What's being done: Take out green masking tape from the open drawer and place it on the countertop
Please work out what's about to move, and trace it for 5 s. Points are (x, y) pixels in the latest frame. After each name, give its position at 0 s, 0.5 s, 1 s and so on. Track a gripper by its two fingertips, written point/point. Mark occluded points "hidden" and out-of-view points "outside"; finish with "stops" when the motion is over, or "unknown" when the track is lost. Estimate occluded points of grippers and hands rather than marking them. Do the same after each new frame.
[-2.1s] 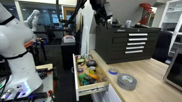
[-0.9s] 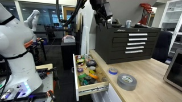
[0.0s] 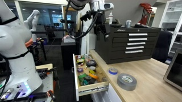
gripper: (107, 41)/(100, 40) (100, 49)/(92, 48) (98, 50)/(91, 49) (95, 52)/(88, 50) (90, 54)/(84, 53) (87, 60)/(81, 58) (85, 64)/(79, 61) (85, 64)/(79, 62) (83, 68)/(77, 65) (83, 70)/(78, 67) (86, 72)/(80, 69)

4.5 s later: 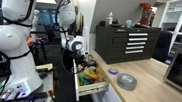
green masking tape roll: (82, 77) (82, 77) (82, 77) (82, 77) (81, 76) (80, 73) (79, 67) (83, 62) (91, 60) (99, 60) (105, 62)
gripper: (84, 70)/(78, 67) (86, 72)/(80, 70) (86, 75)/(80, 72) (85, 76)/(82, 74) (85, 76)/(84, 75) (84, 74)/(83, 73) (83, 69)/(83, 69) (88, 63)/(87, 63) (95, 60)/(95, 60) (104, 61)/(103, 61) (111, 64)/(110, 64)

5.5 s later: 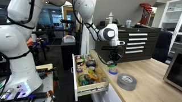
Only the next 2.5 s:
green masking tape roll: (111, 64) (113, 67) (116, 70) (117, 71) stops
gripper: (116, 65)/(115, 65) (119, 67)/(118, 67) (121, 69)/(116, 67) (117, 64)/(109, 62) (106, 59)/(98, 58) (92, 58)/(86, 55)

